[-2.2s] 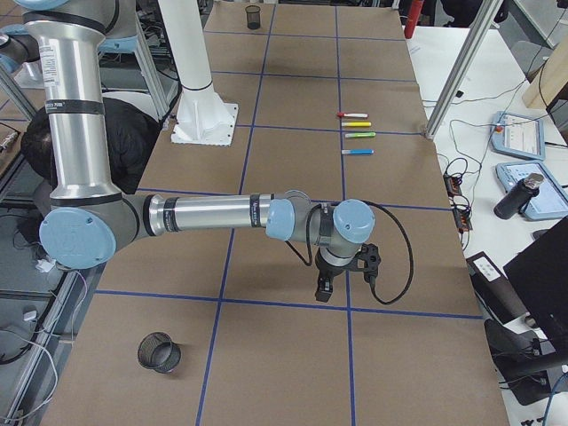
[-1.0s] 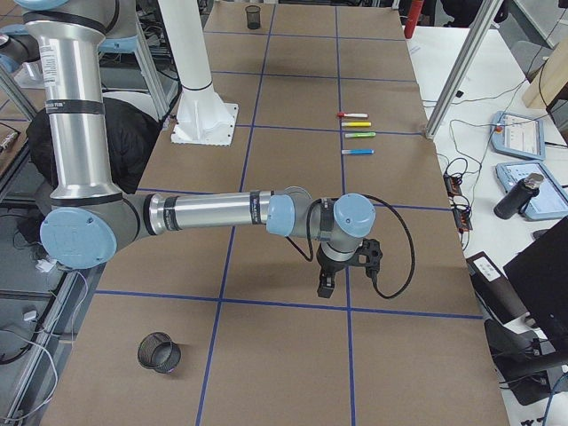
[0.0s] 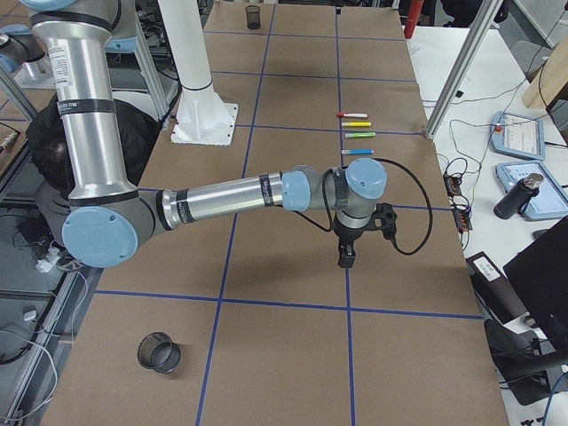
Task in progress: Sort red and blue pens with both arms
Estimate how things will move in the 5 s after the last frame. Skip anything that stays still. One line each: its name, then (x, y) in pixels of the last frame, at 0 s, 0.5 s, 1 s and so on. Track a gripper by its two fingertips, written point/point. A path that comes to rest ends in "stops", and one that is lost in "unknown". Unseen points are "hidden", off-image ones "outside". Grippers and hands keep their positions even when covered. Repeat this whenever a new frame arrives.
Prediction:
red and white pen: (352, 115) (352, 115) (352, 115) (352, 115) (352, 115) (352, 115) (352, 115) (354, 111) (357, 105) (359, 99) (364, 72)
robot's left gripper: (342, 16)/(339, 23) (355, 39)/(352, 46) (357, 64)/(355, 72) (355, 91)/(354, 102) (350, 102)/(349, 113) (346, 109)/(345, 118) (344, 113)/(344, 119) (344, 114)/(344, 119) (344, 115)/(344, 117) (349, 102)/(350, 104) (356, 74)/(357, 76)
robot's right gripper: (338, 233)/(342, 262) (335, 225)/(339, 253) (335, 220)/(340, 247) (336, 214)/(342, 241) (337, 210)/(344, 236) (338, 210)/(344, 236) (338, 210)/(344, 236) (338, 210)/(344, 236) (338, 209)/(344, 235) (348, 194)/(353, 219) (361, 162)/(366, 183)

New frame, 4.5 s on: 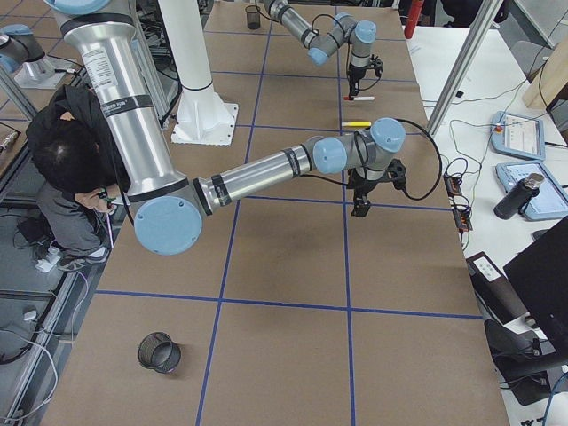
red and white pen: (359, 99) (364, 71) (368, 49) (369, 37) (370, 33) (369, 32) (367, 31) (367, 31) (367, 31) (363, 22) (359, 13)
blue pen: hidden hidden (358, 152) (358, 152) (358, 152) (358, 152) (358, 152) (358, 152) (358, 152) (367, 154) (375, 156)
robot's left gripper: (350, 101)/(350, 103) (356, 72)/(357, 75) (360, 48)/(360, 50) (360, 37)/(361, 39) (361, 35)/(362, 37) (361, 35)/(361, 37) (359, 34)/(359, 36) (359, 34)/(359, 36) (359, 34)/(359, 35) (358, 33)/(359, 35) (354, 24)/(355, 26)
robot's right gripper: (349, 192)/(354, 216) (361, 161)/(366, 181) (373, 152)/(378, 170) (366, 143)/(368, 159) (352, 142)/(354, 157) (347, 145)/(348, 157) (347, 148)/(347, 157) (346, 151)/(347, 157) (345, 152)/(346, 157) (346, 152)/(347, 155) (357, 150)/(357, 153)

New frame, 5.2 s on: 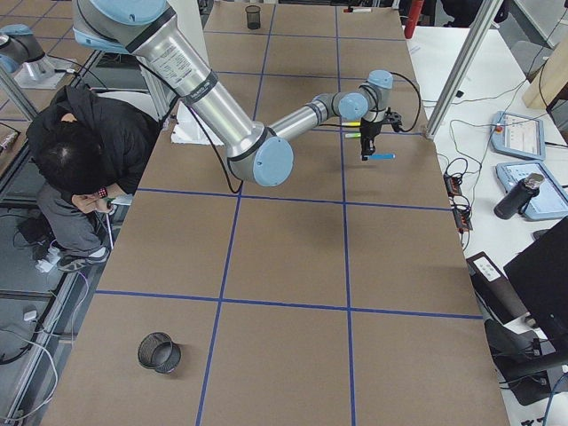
red and white pen: (358, 10) hidden hidden hidden hidden hidden hidden hidden hidden (252, 18) (252, 18)
blue pen: (379, 157) (392, 183) (405, 209) (402, 238) (372, 251) (348, 263) (337, 270) (326, 278) (318, 284) (310, 291) (263, 306)
robot's left gripper: (350, 15)/(350, 17) outside/(329, 2) outside outside outside outside outside (248, 2)/(250, 2) (245, 3)/(250, 4) outside outside
robot's right gripper: (363, 157)/(363, 160) (378, 182)/(379, 185) (389, 213)/(392, 216) (386, 241)/(390, 245) (349, 254)/(352, 258) (324, 266)/(326, 271) (310, 274)/(312, 279) (305, 279)/(306, 284) (302, 280)/(303, 286) (291, 288)/(292, 294) (254, 309)/(254, 315)

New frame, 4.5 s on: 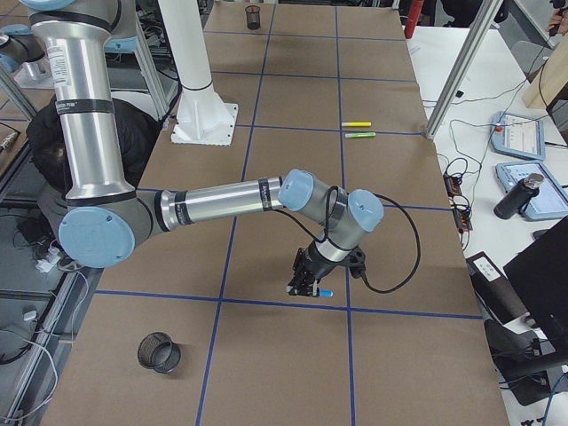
blue pen: (310, 291) (261, 307) (212, 323) (167, 334) (137, 329) hidden hidden hidden hidden (157, 351) (157, 351)
robot's left gripper: outside outside outside outside outside outside outside outside outside outside outside/(326, 1)
robot's right gripper: (289, 289)/(290, 295) (252, 310)/(252, 316) (205, 323)/(204, 330) (146, 329)/(144, 336) (124, 322)/(121, 329) (124, 325)/(120, 331) (124, 327)/(117, 339) (137, 328)/(122, 360) (182, 355)/(164, 393) (251, 355)/(235, 392) (308, 312)/(297, 347)

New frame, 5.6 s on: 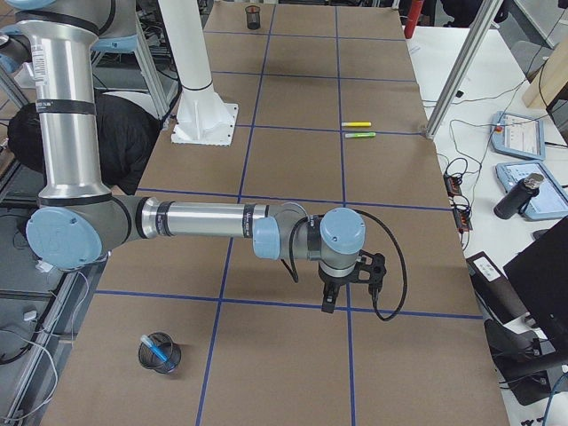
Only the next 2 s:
robot's right gripper: (335, 273)/(329, 305) (334, 262)/(329, 292) stops

